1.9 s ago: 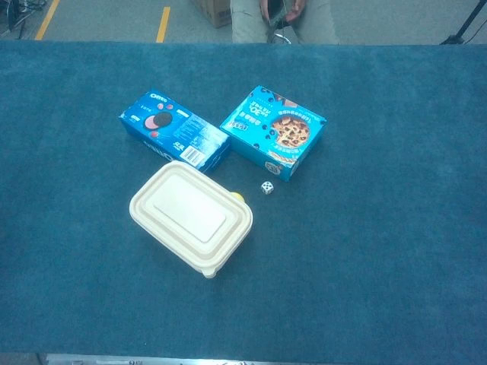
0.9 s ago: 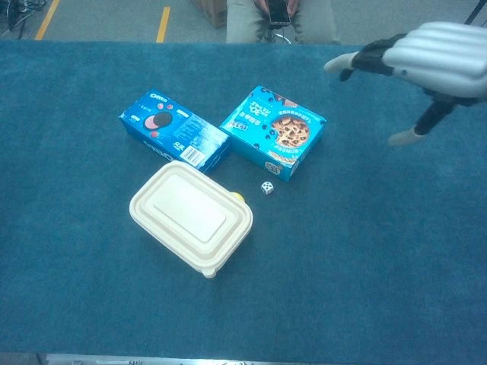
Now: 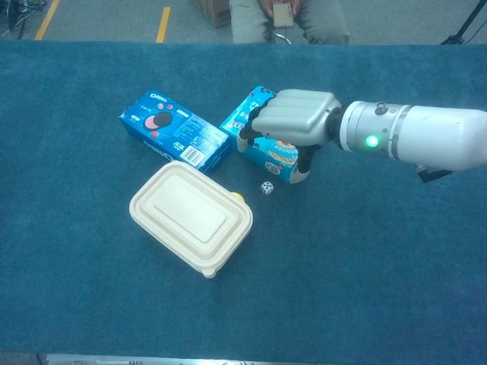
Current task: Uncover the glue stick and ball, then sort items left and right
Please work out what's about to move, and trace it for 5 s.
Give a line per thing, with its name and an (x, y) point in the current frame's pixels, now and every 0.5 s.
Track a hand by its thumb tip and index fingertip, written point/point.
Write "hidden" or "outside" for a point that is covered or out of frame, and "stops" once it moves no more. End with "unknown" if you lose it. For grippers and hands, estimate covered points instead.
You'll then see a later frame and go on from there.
light blue chocolate chip cookie box: (273, 132) (273, 132) (286, 116) (288, 114) (288, 114) (318, 112) (332, 110) stops
right robot hand: (291, 181)/(242, 149) (290, 184)/(245, 156) (323, 172)/(280, 141) (290, 151)/(250, 114) (271, 145)/(235, 112) (299, 144)/(264, 112) (295, 149)/(254, 115) (230, 172)/(178, 132) (200, 179)/(151, 134) (189, 186)/(144, 136) (204, 194)/(153, 140)

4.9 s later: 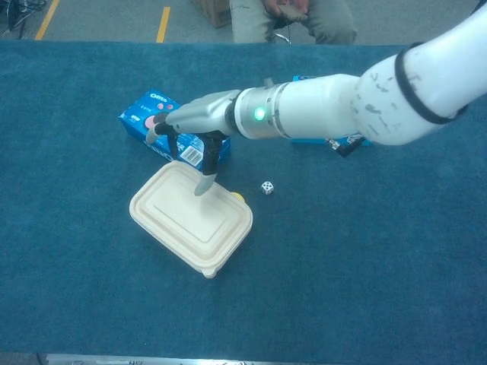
beige lidded food container: (191, 217) (191, 217) (191, 217) (206, 227) (223, 236) (223, 236) (223, 236) (226, 236) (258, 230) (314, 224) (370, 218)
right robot hand: (197, 193)/(149, 141) (224, 196)/(163, 138) (172, 204)/(122, 148) (193, 217)/(144, 167) (263, 212)/(201, 156) (224, 236)/(162, 198) (179, 227)/(138, 230) (177, 226)/(147, 243) (220, 221)/(192, 236) (284, 208)/(250, 224) (352, 184)/(312, 197)

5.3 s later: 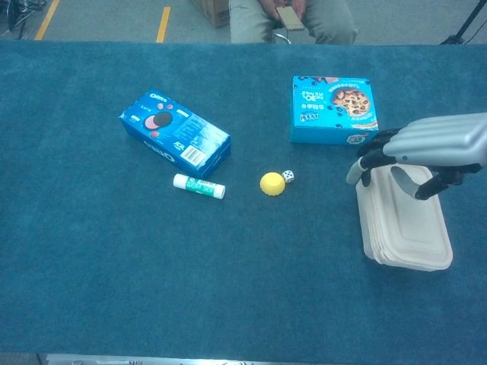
light blue chocolate chip cookie box: (333, 110) (333, 110) (333, 110) (333, 110) (333, 110) (333, 110) (333, 110) (333, 110) (333, 110) (333, 110) (325, 104)
beige lidded food container: (403, 215) (394, 214) (394, 214) (394, 214) (394, 214) (394, 214) (394, 214) (394, 214) (393, 209) (387, 179) (398, 153)
right robot hand: (393, 170)/(350, 182) (368, 211)/(320, 223) (393, 253)/(341, 267) (422, 267)/(362, 257) (433, 275)/(360, 229) (418, 262)/(342, 199) (412, 265)/(337, 202) (412, 275)/(337, 216) (403, 267)/(331, 211) (406, 230)/(340, 172) (431, 192)/(371, 134)

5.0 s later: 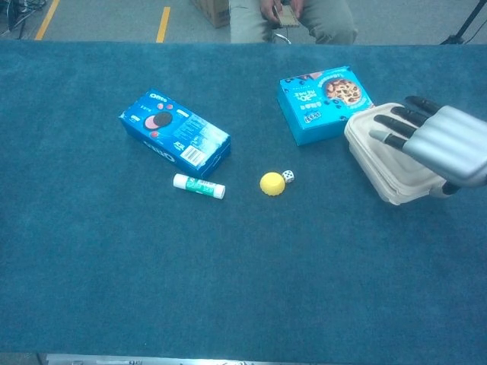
blue Oreo box: (175, 134) (175, 134) (175, 134) (175, 134) (175, 134) (175, 134) (175, 134) (177, 130) (182, 122) (185, 119) (185, 119)
beige lidded food container: (398, 153) (404, 141) stops
right robot hand: (431, 192)/(371, 134) (447, 171)/(388, 114) (465, 178)/(401, 119) (417, 188)/(347, 128) (364, 196)/(283, 137) (309, 205)/(224, 158) (259, 206)/(183, 167) (245, 198)/(180, 160) (249, 176)/(190, 131) (262, 160)/(202, 108) (320, 135)/(257, 73)

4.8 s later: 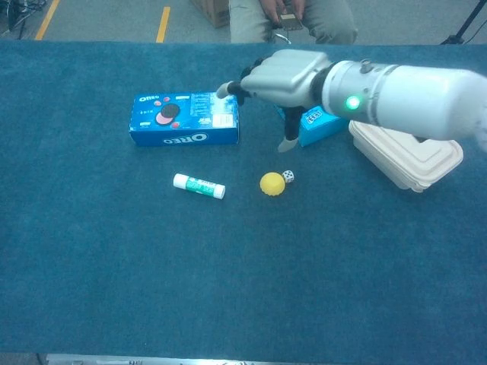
blue Oreo box: (185, 119) (185, 119) (185, 119) (185, 119) (186, 118) (192, 118) (197, 117) (197, 117) (202, 117) (215, 117) (219, 116)
right robot hand: (280, 150)/(218, 95) (380, 113)/(315, 40) (418, 125)/(352, 43) (431, 126)/(366, 42) (440, 127)/(376, 42) (447, 126)/(385, 40) (452, 123)/(391, 34) (443, 126)/(382, 38) (450, 124)/(389, 35) (457, 122)/(397, 31) (454, 123)/(394, 31)
left robot hand: outside (5, 163)/(34, 105) (74, 148)/(89, 109) (104, 139)/(111, 115) (111, 151)/(113, 131) (142, 151)/(143, 143) (163, 148)/(166, 136) (125, 143)/(128, 126) (145, 142)/(142, 132) (176, 142)/(167, 134) (164, 132)/(162, 119)

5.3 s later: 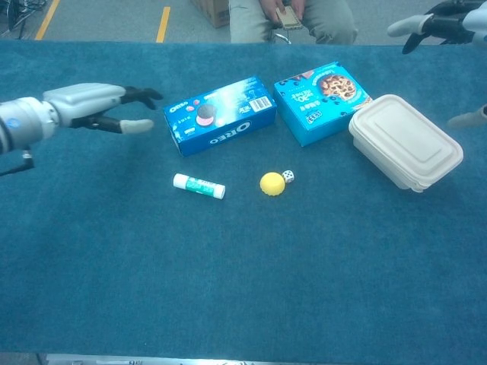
blue Oreo box: (220, 116) (220, 116) (220, 116) (220, 116) (220, 116) (220, 116) (221, 116) (221, 116) (225, 120) (234, 128) (237, 132)
right robot hand: (450, 123)/(390, 31) (450, 126)/(390, 36) (457, 124)/(398, 30) (462, 122)/(403, 27) (461, 122)/(403, 27) (463, 122)/(405, 27) (465, 123)/(408, 27) (467, 123)/(410, 27) (468, 123)/(412, 27) (460, 132)/(400, 39) (447, 145)/(380, 57)
left robot hand: (151, 125)/(154, 107) (145, 144)/(146, 127) (175, 147)/(174, 139) (167, 132)/(170, 113) (161, 98)/(160, 90) (169, 119)/(162, 113) (179, 118)/(173, 111) (180, 108)/(172, 102) (186, 113)/(177, 107) (191, 124)/(184, 117) (186, 116)/(181, 109)

